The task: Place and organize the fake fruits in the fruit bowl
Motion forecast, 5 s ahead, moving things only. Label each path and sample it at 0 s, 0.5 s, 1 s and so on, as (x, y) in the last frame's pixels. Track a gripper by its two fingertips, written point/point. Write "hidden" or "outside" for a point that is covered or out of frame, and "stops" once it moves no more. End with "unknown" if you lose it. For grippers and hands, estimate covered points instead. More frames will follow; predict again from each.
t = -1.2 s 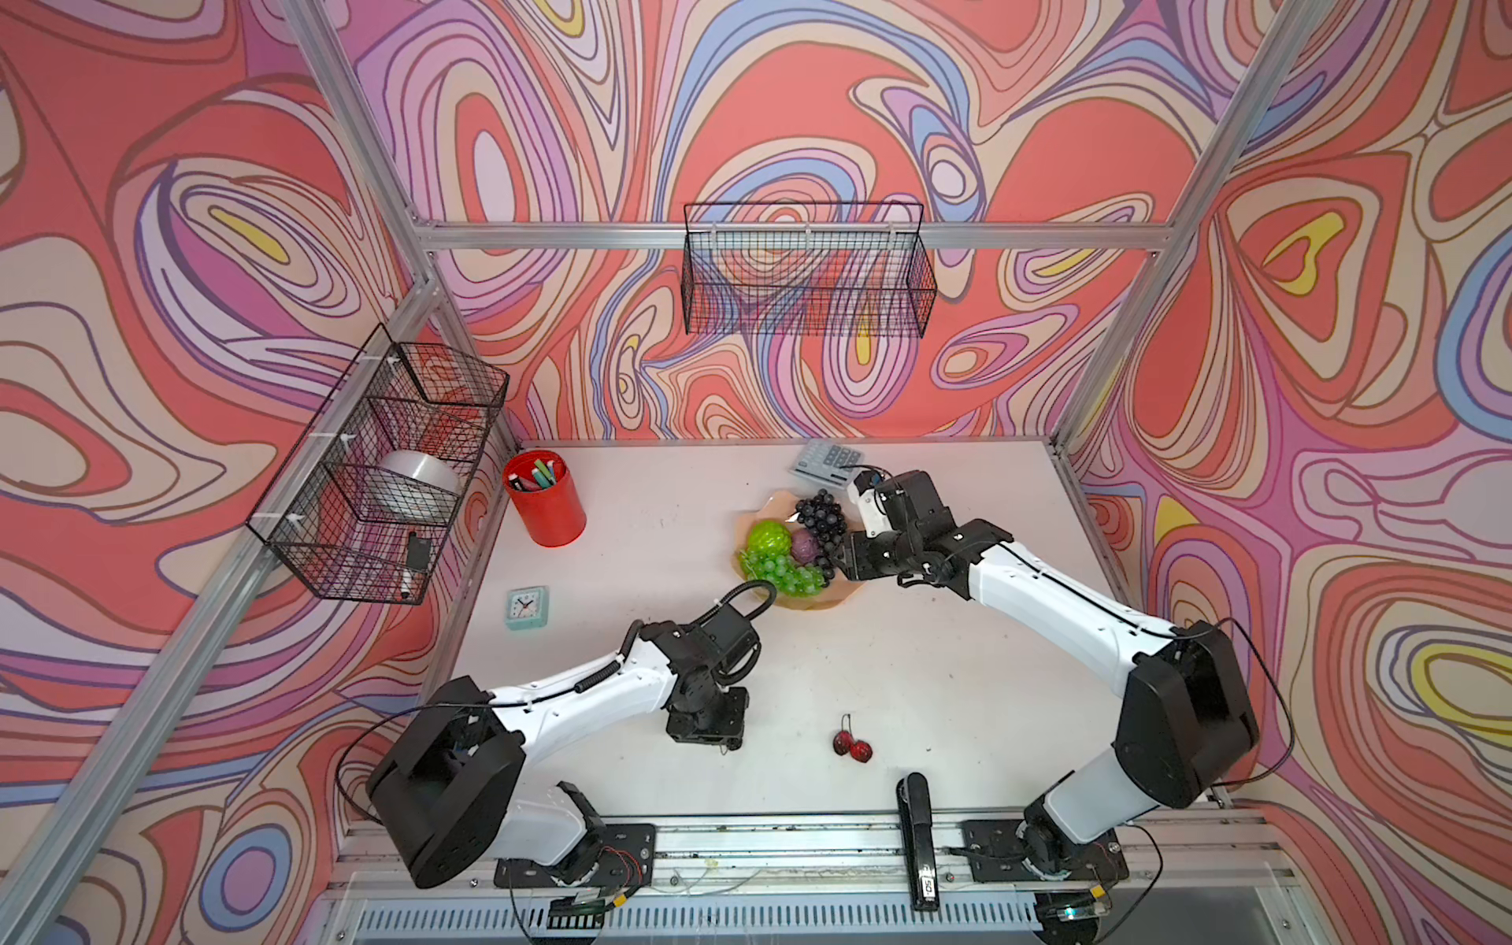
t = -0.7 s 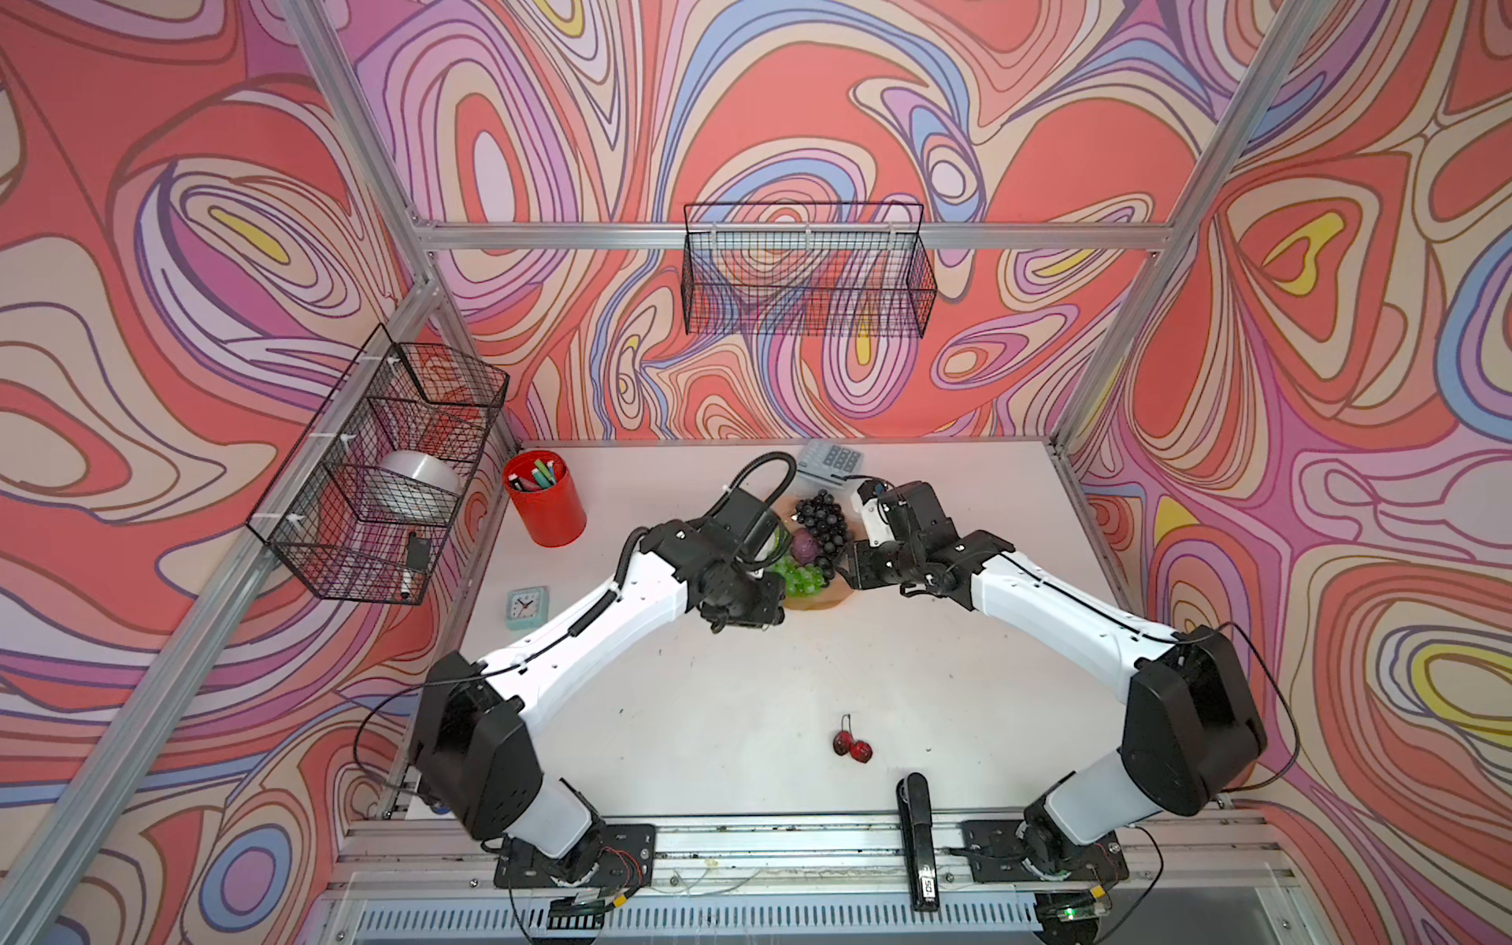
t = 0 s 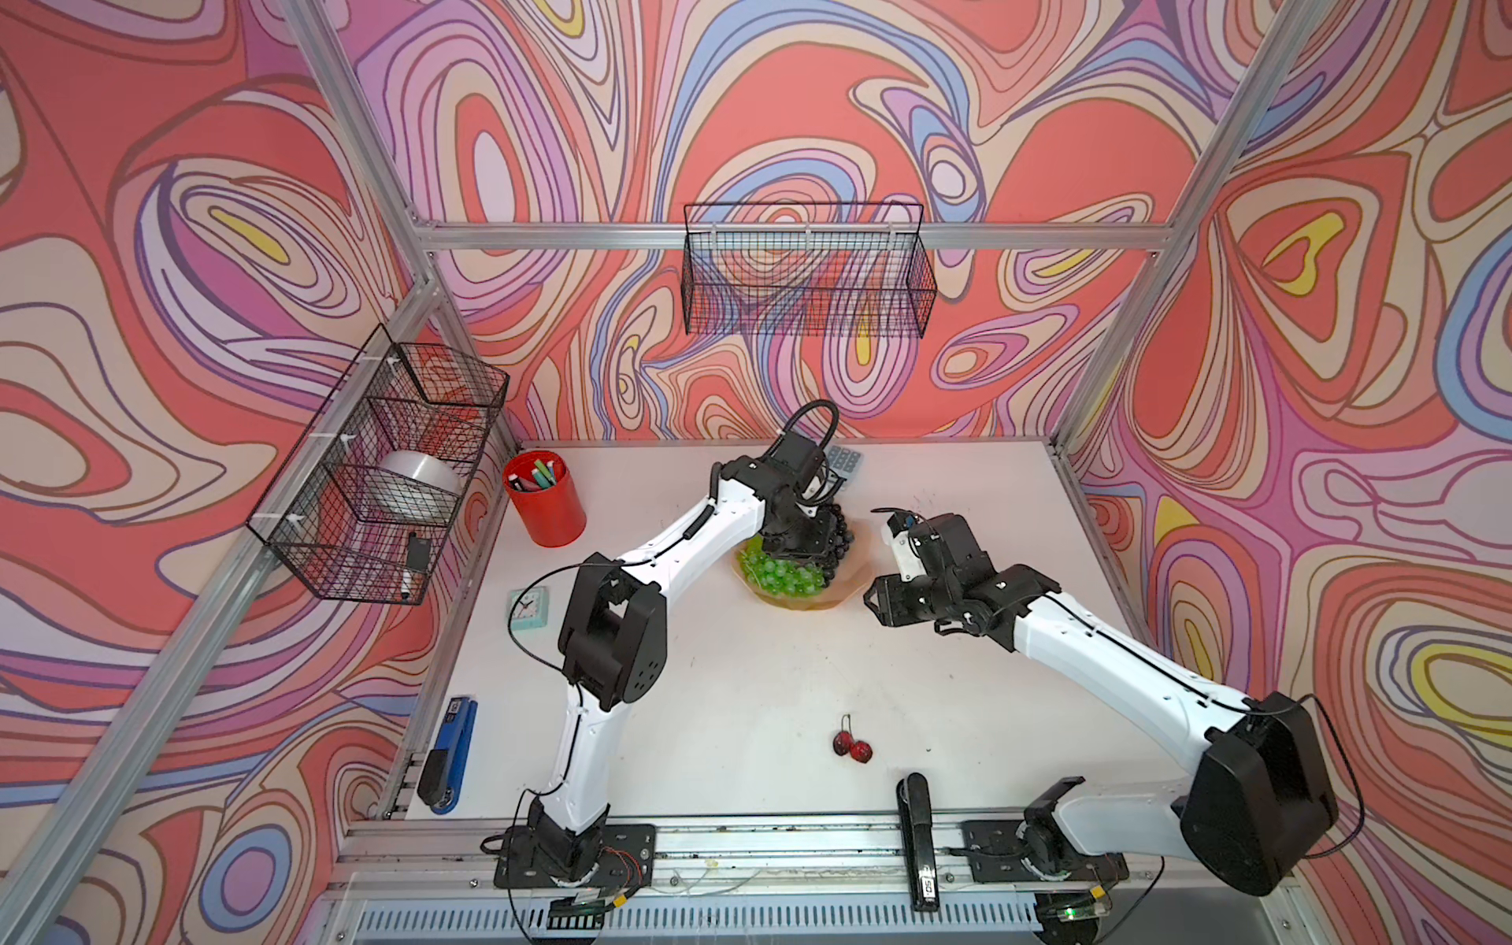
pair of red cherries: (850, 744) (850, 744) (850, 744) (850, 744) (850, 744) (850, 744) (848, 721) (840, 653) (839, 591) (844, 563) (846, 562)
robot's left gripper: (824, 558)/(825, 558) (840, 578)/(841, 578) (834, 575)/(847, 576) (808, 551)/(835, 554) (738, 611)/(777, 615) (730, 611)/(771, 614) (730, 610)/(771, 613) (723, 610)/(764, 612) stops
robot's right gripper: (865, 599)/(891, 595) (868, 602)/(894, 598) (873, 605)/(900, 601) (861, 626)/(888, 620) (838, 702)/(866, 692) (831, 720)/(847, 713) (840, 721)/(844, 720) (824, 668)/(825, 667) (826, 537)/(827, 536) (840, 532)/(841, 532) (838, 540)/(842, 539)

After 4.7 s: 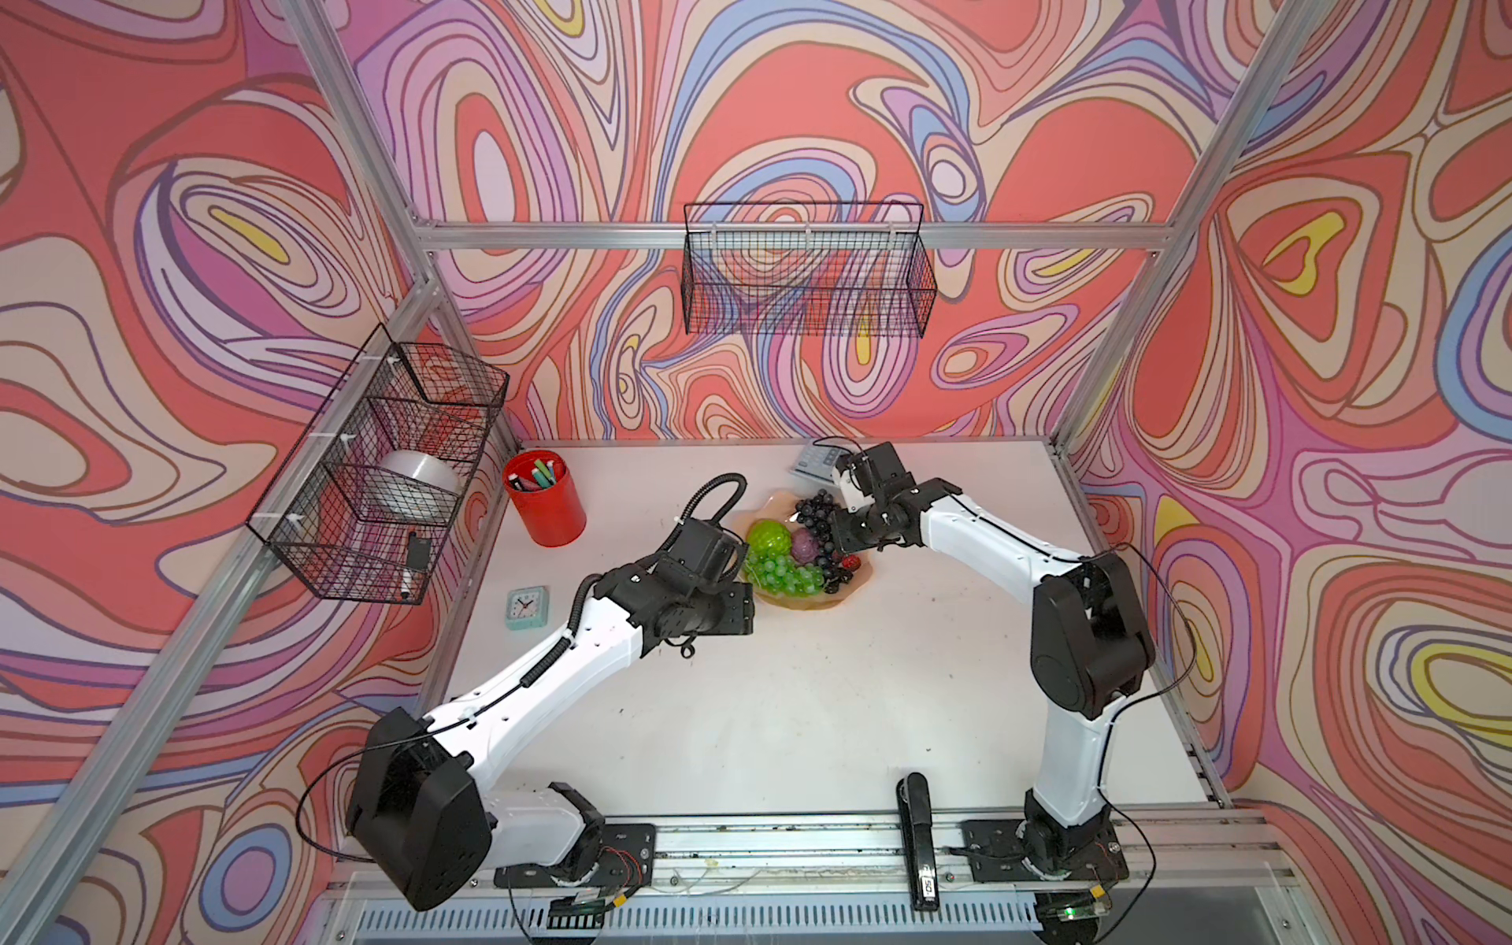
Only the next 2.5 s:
robot's left gripper: (712, 612)/(753, 610) (708, 612)/(750, 611) (668, 601)/(729, 599) (595, 591)/(656, 591) (570, 590)/(627, 586) (578, 577)/(634, 574)
robot's right gripper: (840, 536)/(841, 535) (836, 538)/(849, 535) (844, 505)/(884, 497) (936, 514)/(995, 510) (959, 549)/(1016, 554) (954, 552)/(1009, 557)

